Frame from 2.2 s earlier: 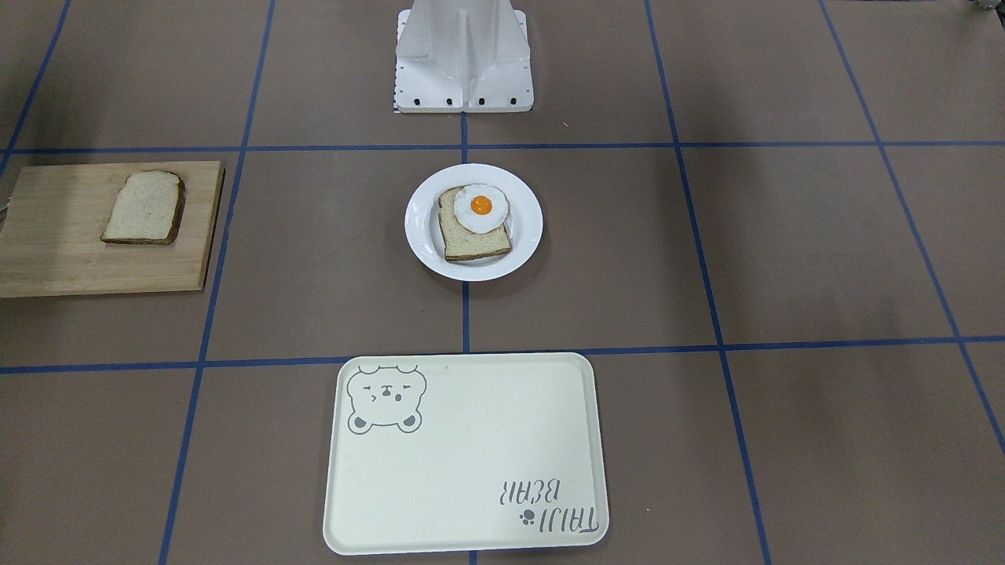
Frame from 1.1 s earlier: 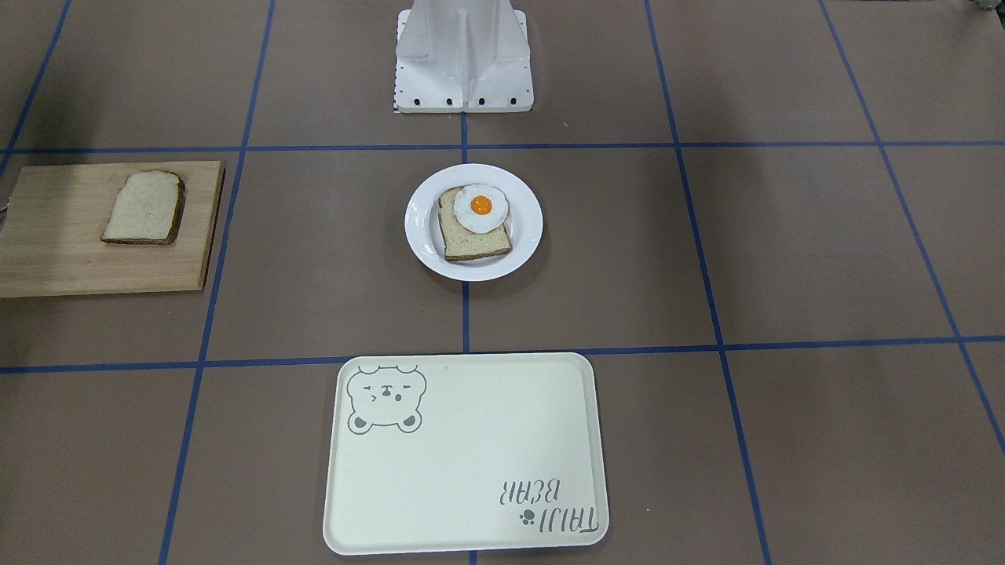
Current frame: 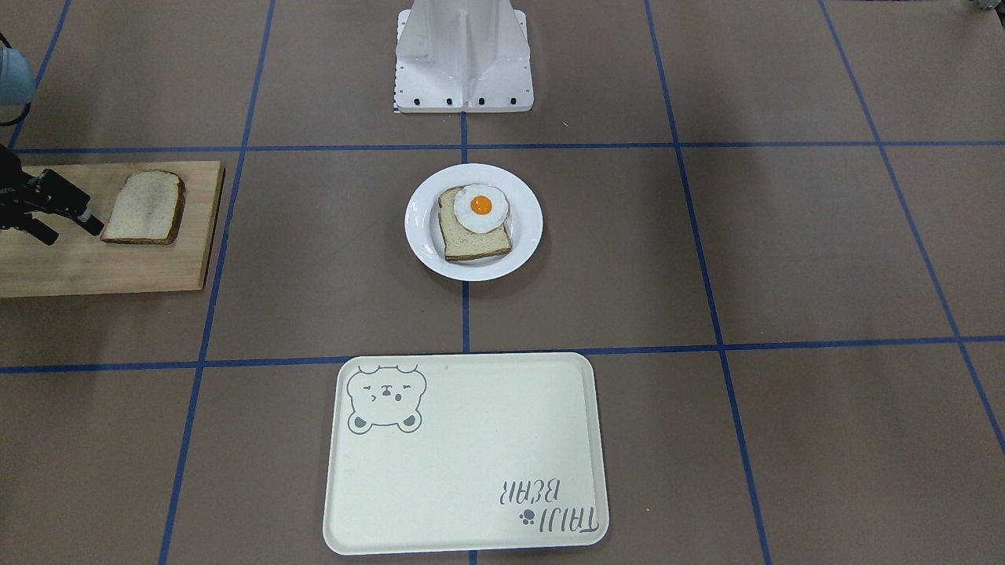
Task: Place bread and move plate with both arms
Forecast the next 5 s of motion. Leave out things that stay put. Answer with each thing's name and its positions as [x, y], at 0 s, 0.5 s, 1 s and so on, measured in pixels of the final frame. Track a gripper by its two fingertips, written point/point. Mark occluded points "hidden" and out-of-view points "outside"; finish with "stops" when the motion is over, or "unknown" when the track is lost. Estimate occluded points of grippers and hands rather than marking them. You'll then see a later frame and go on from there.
plain bread slice: [144, 207] [144, 207] [144, 207] [145, 207] [149, 207] [156, 202] [139, 196] [157, 194] [231, 199] [305, 205] [418, 203]
robot's right gripper: [102, 235]/[59, 244] [120, 230]/[88, 238] [123, 226]/[95, 232] [129, 226]/[108, 231] [132, 225]/[118, 229] [127, 223]/[126, 223] [111, 215]/[110, 215] [99, 205]/[98, 206] [163, 223]/[162, 224] [309, 210]/[308, 211] [425, 197]/[425, 198]

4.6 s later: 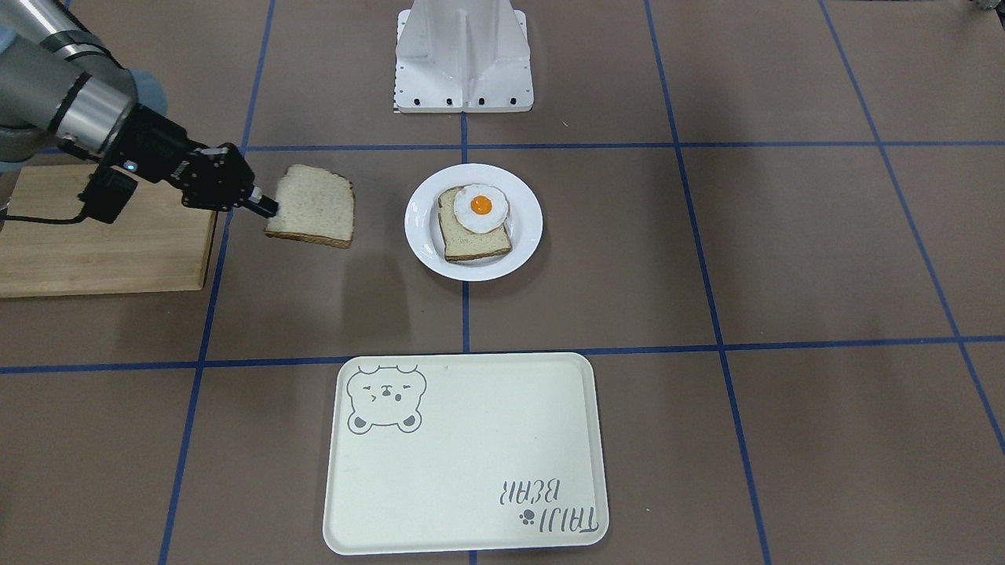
plain bread slice: [312, 206] [430, 202] [474, 204] [473, 208] stops
robot's left gripper: outside outside outside outside outside outside outside outside outside/[989, 172] [892, 199]/[847, 166] [760, 194]/[725, 162]
robot's right gripper: [324, 207]/[323, 208] [433, 200]/[432, 201] [449, 220]/[448, 221] [447, 215]/[446, 215] [438, 230]/[430, 237] [410, 243]/[365, 266] [260, 299]/[203, 307] [65, 314]/outside outside outside outside

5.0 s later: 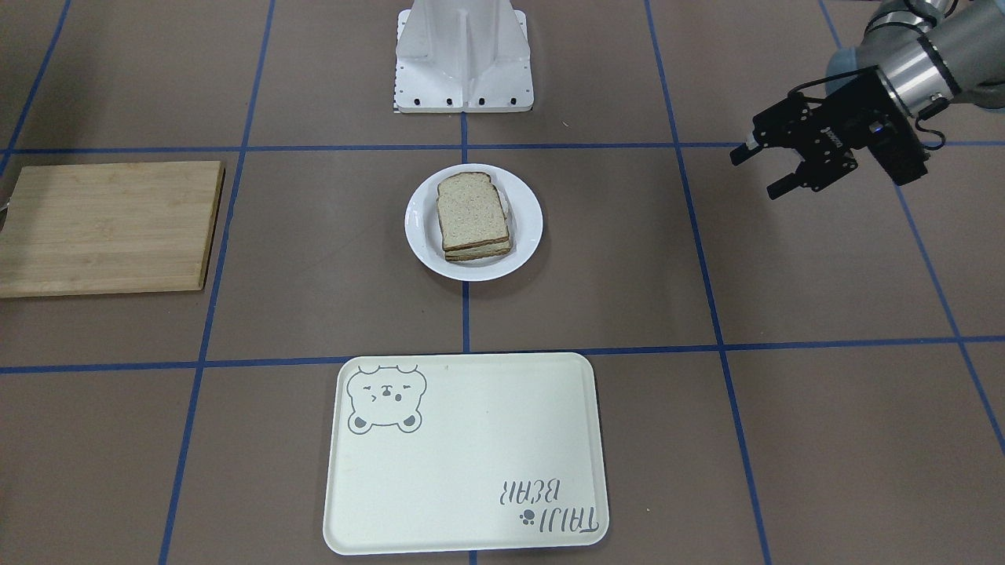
robot's left gripper: [768, 193]/[733, 162] [655, 193]/[623, 167] [578, 194]/[550, 177] [547, 201]/[524, 189] [543, 213]/[525, 206] [547, 218]/[530, 212] [541, 218]/[526, 213] [537, 216]/[522, 211] [526, 211]/[512, 206] [523, 213]/[512, 209] [515, 209]/[512, 207]

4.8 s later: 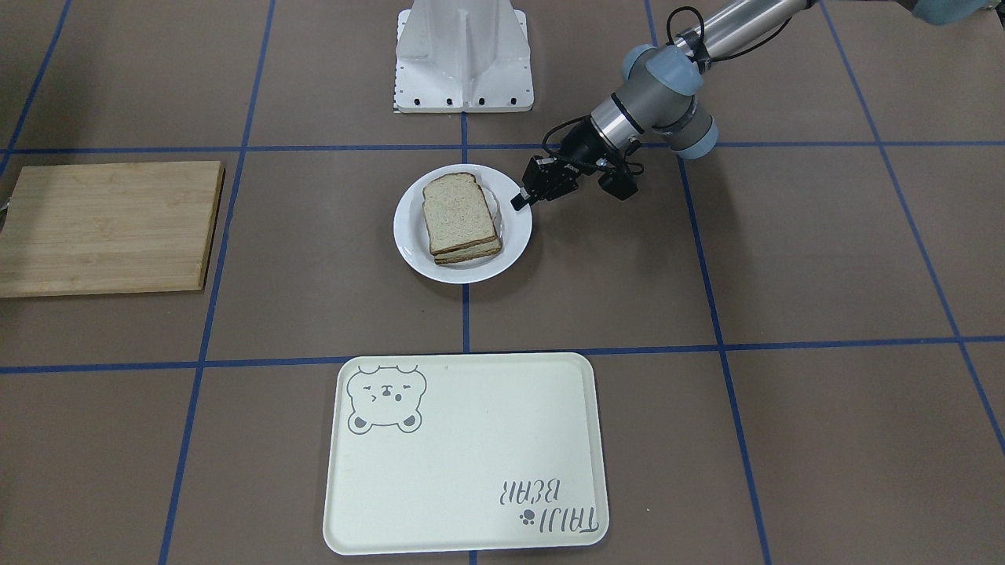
plain bread slice: [458, 213] [453, 223] [447, 232] [441, 241] [455, 325] [470, 411] [470, 463] stops
round white plate: [463, 223] [458, 232] [452, 240] [446, 249] [461, 328] [477, 410] [482, 455] stops
bread slice with fried egg: [463, 224] [458, 233] [453, 241] [448, 249] [460, 328] [474, 410] [478, 455] stops
robot's left gripper: [518, 211]/[511, 208] [514, 208]/[513, 207] [507, 194]/[507, 194] [502, 219]/[501, 218] [512, 286]/[511, 286] [517, 359]/[517, 359] [503, 386]/[503, 387] [492, 381]/[488, 389] [492, 340]/[475, 355] [489, 292]/[454, 295] [575, 270]/[523, 258]

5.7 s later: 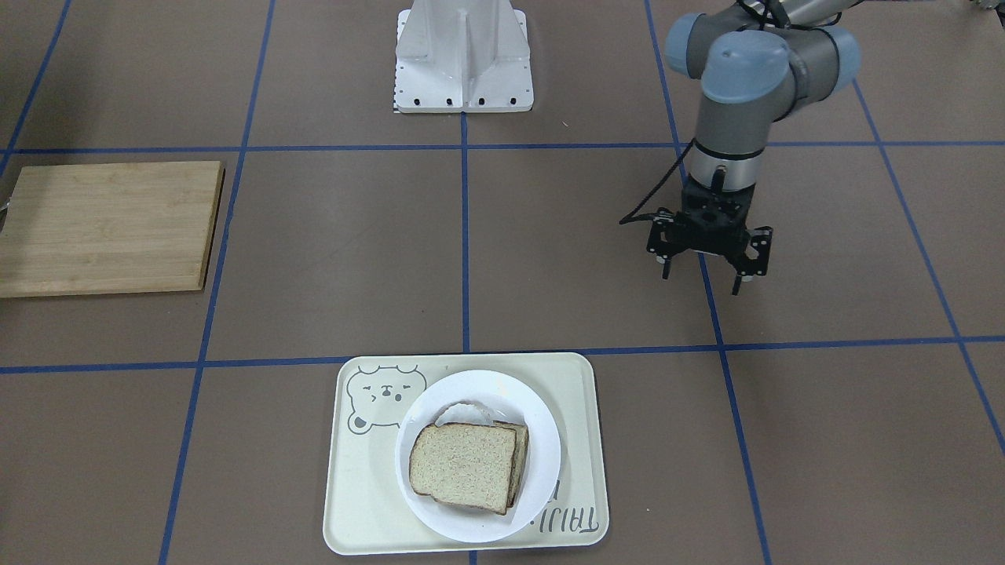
robot's left gripper: [729, 290]/[667, 276] [857, 285]/[791, 273] [964, 264]/[895, 256] outside/[983, 208] outside outside outside outside stops

